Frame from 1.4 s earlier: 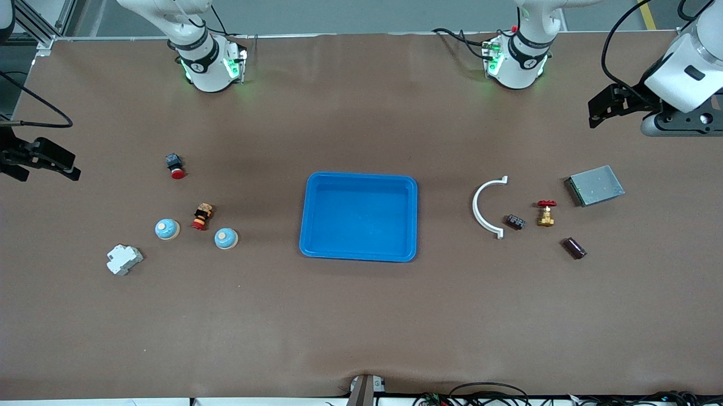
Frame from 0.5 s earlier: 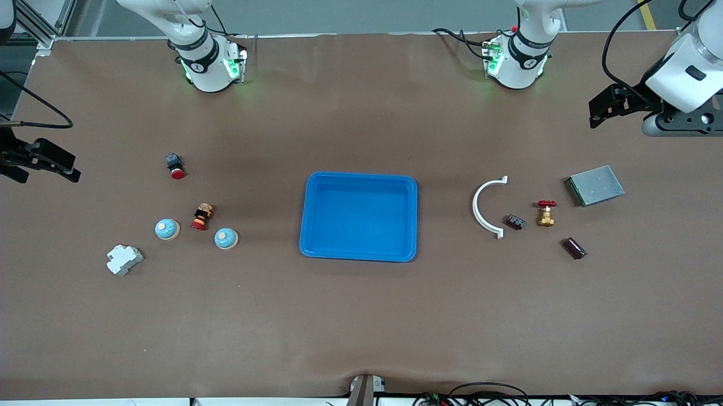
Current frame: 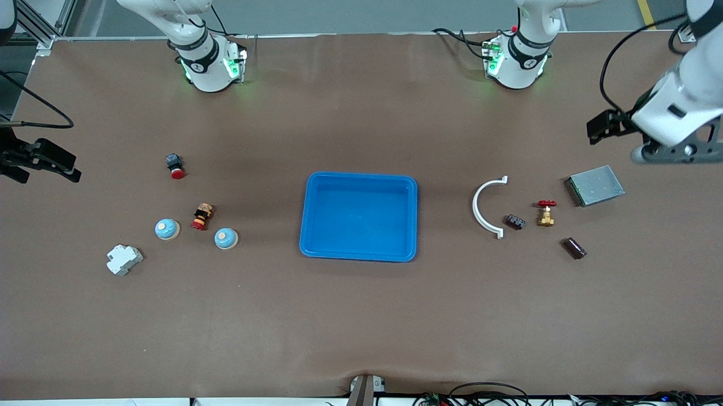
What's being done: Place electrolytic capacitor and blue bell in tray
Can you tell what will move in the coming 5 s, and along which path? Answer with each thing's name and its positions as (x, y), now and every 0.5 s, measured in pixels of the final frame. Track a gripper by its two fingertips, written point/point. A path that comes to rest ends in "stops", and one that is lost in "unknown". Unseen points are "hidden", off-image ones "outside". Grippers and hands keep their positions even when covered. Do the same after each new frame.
small black capacitor: (514, 222) (514, 222) (514, 222) (514, 222) (514, 222) (514, 222) (514, 222) (514, 222) (517, 222) (517, 222) (475, 219)
robot's left gripper: (593, 141)/(641, 140) (579, 171)/(622, 170) (565, 188)/(604, 182) (543, 207)/(574, 194) (530, 224)/(552, 205) (524, 229)/(540, 212) (517, 229)/(530, 212) (513, 225)/(519, 217) (515, 227)/(521, 219) (516, 226)/(524, 219) (481, 224)/(489, 216)
robot's right gripper: (30, 179)/(78, 178) (31, 181)/(79, 180) (34, 183)/(82, 182) (93, 195)/(136, 195) (145, 221)/(182, 222) (183, 229)/(216, 232) (194, 244)/(225, 247) (196, 247)/(227, 249) (205, 241)/(235, 242) (207, 237)/(236, 238) (209, 237)/(238, 237)

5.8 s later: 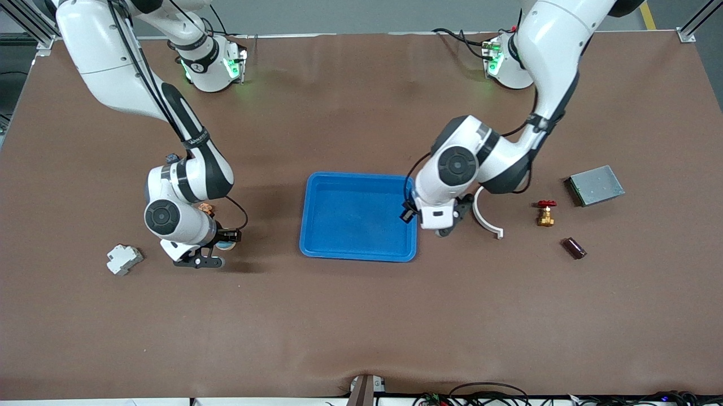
blue bell: (226, 238) (227, 239) (254, 225) (290, 212) (315, 208) (326, 207) stops
dark brown cylindrical capacitor: (574, 247) (574, 247) (574, 247) (574, 247) hidden hidden hidden (574, 247) (572, 247) (561, 248) (524, 248)
robot's left gripper: (407, 212)/(414, 203) (395, 210)/(401, 201) (393, 212)/(400, 202) (410, 231)/(426, 206) (483, 244)/(507, 222) (537, 246)/(564, 228) (557, 253)/(582, 236) (560, 250)/(582, 237) (565, 246)/(574, 241) (559, 247)/(568, 242) (527, 248)/(536, 242)
robot's right gripper: (215, 238)/(235, 239) (218, 238)/(238, 238) (236, 223)/(258, 226) (284, 204)/(304, 209) (307, 201)/(327, 207) (317, 200)/(336, 205) (322, 202)/(341, 206) (321, 204)/(340, 208) (322, 204)/(341, 208) (318, 199)/(346, 206) (284, 171)/(318, 177)

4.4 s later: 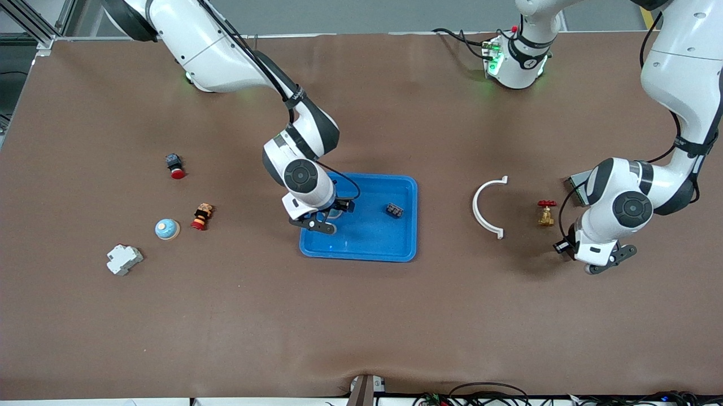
dark brown cylindrical capacitor: (569, 248) (532, 248) (494, 246) (454, 243) (413, 239) (394, 238) stops
robot's left gripper: (562, 247)/(571, 242) (539, 248)/(548, 242) (479, 248)/(486, 240) (421, 238)/(427, 229) (388, 231)/(392, 222) (386, 238)/(390, 228) (391, 260)/(399, 231) (448, 267)/(467, 239) (504, 235)/(532, 211) (550, 207)/(584, 187) (556, 204)/(591, 186)
robot's right gripper: (319, 202)/(345, 208) (295, 177)/(327, 184) (233, 169)/(270, 168) (172, 188)/(207, 179) (133, 209)/(165, 196) (130, 232)/(160, 216) (141, 240)/(168, 223) (144, 239)/(171, 223) (150, 238)/(174, 222) (153, 238)/(177, 223) (157, 238)/(175, 226)

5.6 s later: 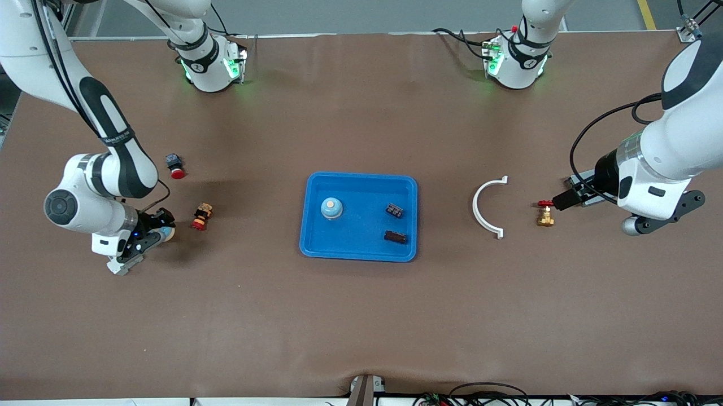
blue bell: (164, 230) (172, 221) (229, 217) (261, 223) (294, 230) (326, 236) stops
robot's left gripper: (557, 204)/(592, 186) (562, 203)/(602, 188) (593, 194)/(637, 184) (621, 189)/(668, 180) (594, 148)/(642, 143) (597, 149)/(644, 144) (601, 136)/(648, 131) (599, 136)/(645, 131) (599, 136)/(645, 131) (598, 139)/(643, 134) (603, 143)/(650, 138)
robot's right gripper: (155, 237)/(172, 225) (164, 225)/(185, 216) (218, 217)/(241, 213) (264, 215)/(287, 215) (311, 230)/(333, 231) (315, 234)/(336, 235) (320, 232)/(341, 233) (318, 233)/(339, 234) (313, 234)/(342, 236) (289, 204)/(323, 207) (227, 167)/(266, 167)

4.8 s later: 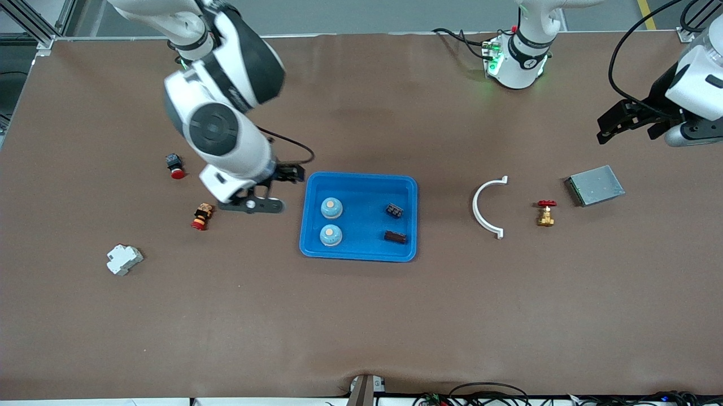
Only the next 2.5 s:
robot's right gripper: (256, 177)/(294, 179) (176, 152)/(217, 151) (87, 151)/(128, 152) (46, 152)/(90, 156) (28, 151)/(73, 156) (35, 152)/(81, 155)

